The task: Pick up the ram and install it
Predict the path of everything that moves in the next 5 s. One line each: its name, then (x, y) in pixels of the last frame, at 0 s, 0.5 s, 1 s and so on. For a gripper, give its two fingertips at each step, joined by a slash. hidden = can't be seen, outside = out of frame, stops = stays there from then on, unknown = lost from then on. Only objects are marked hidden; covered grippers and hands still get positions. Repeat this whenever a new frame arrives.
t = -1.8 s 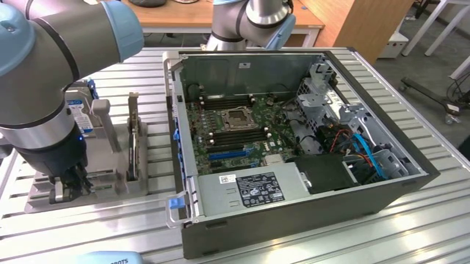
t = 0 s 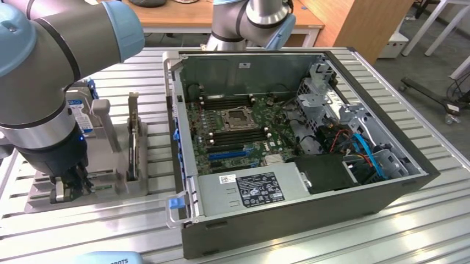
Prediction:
gripper: (85, 188)/(84, 193) (85, 190)/(84, 191) (84, 190)/(84, 191) (84, 190)/(84, 191) (84, 190)/(84, 191) (84, 190)/(84, 191) (84, 190)/(84, 191) (84, 190)/(84, 191) (83, 188)/(83, 189) (82, 186)/(82, 187) (80, 183)/(80, 184)

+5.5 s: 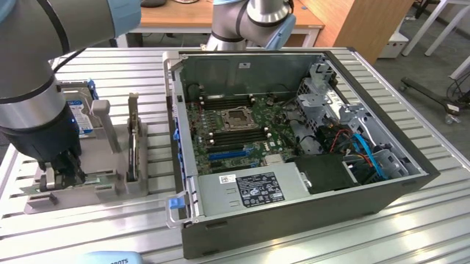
green RAM stick: (65, 185) (62, 181) (59, 177) (56, 173) (53, 170) (50, 165) (46, 158) (42, 152) (36, 143) (30, 134) (29, 130)
gripper: (78, 179)/(78, 180) (75, 175)/(75, 176) (73, 171)/(73, 172) (70, 167)/(70, 167) (68, 163)/(68, 163) (66, 158)/(65, 159) (62, 151)/(62, 152) (60, 146)/(59, 147) (52, 131)/(52, 132) (50, 126)/(49, 127) (47, 121)/(46, 122)

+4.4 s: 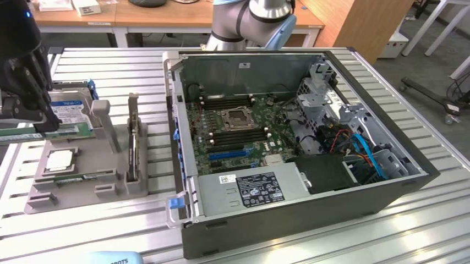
green RAM stick: (31, 135) (29, 130) (27, 126) (25, 122) (25, 118) (32, 118) (39, 117) (46, 117) (55, 116) (65, 115) (75, 115)
gripper: (50, 127)/(50, 128) (47, 122)/(47, 123) (44, 117)/(44, 118) (42, 112)/(42, 113) (41, 111)/(41, 112) (43, 111)/(42, 112) (53, 111)/(53, 111) (66, 110)/(65, 111) (77, 109)/(77, 110) (87, 109)/(87, 109) (96, 108)/(96, 109)

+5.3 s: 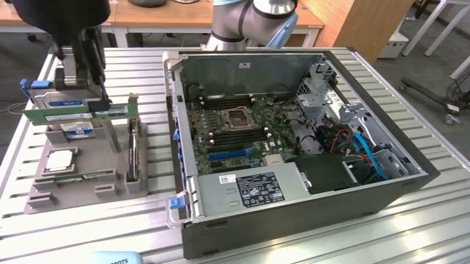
green RAM stick: (81, 114) (90, 113) (99, 112) (108, 112) (117, 111) (126, 111) (135, 110) (144, 110) (153, 109) (162, 108) (170, 108)
gripper: (101, 108)/(101, 108) (110, 107)/(110, 108) (118, 106)/(118, 107) (127, 106)/(127, 107) (136, 105)/(136, 106) (145, 105)/(145, 105) (153, 104)/(153, 105) (162, 104)/(162, 104) (170, 103)/(170, 104) (179, 103)/(179, 103) (187, 102)/(187, 103)

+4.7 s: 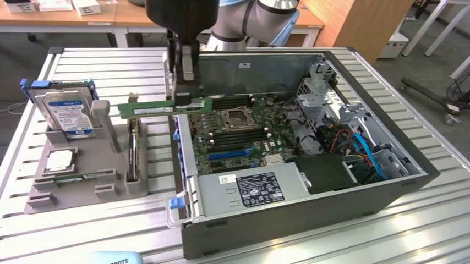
green RAM stick: (165, 108) (173, 107) (181, 107) (190, 106) (199, 106) (208, 105) (218, 104) (227, 104) (235, 103) (244, 103) (253, 102)
gripper: (182, 102)/(182, 103) (190, 102)/(190, 103) (197, 101)/(197, 102) (205, 101)/(205, 102) (214, 101)/(214, 101) (223, 100)/(223, 101) (232, 100)/(232, 101) (241, 100)/(241, 100) (250, 99)/(250, 100) (259, 99)/(259, 99) (268, 98)/(268, 99)

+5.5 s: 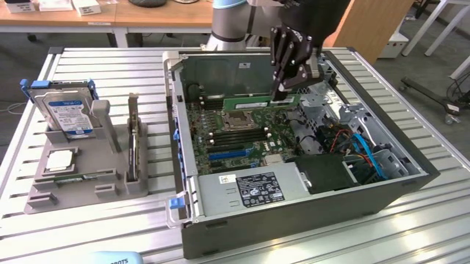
green RAM stick: (261, 102) (264, 102) (267, 102) (265, 100) (264, 97) (261, 93) (260, 90) (258, 87) (256, 83) (254, 80) (253, 78)
gripper: (276, 98)/(276, 99) (280, 98)/(280, 98) (280, 98)/(280, 98) (279, 95)/(279, 96) (277, 92)/(277, 92) (275, 88)/(275, 89) (273, 85)/(273, 85) (271, 81)/(271, 82) (269, 78)/(269, 78) (267, 74)/(267, 75) (265, 71)/(265, 72)

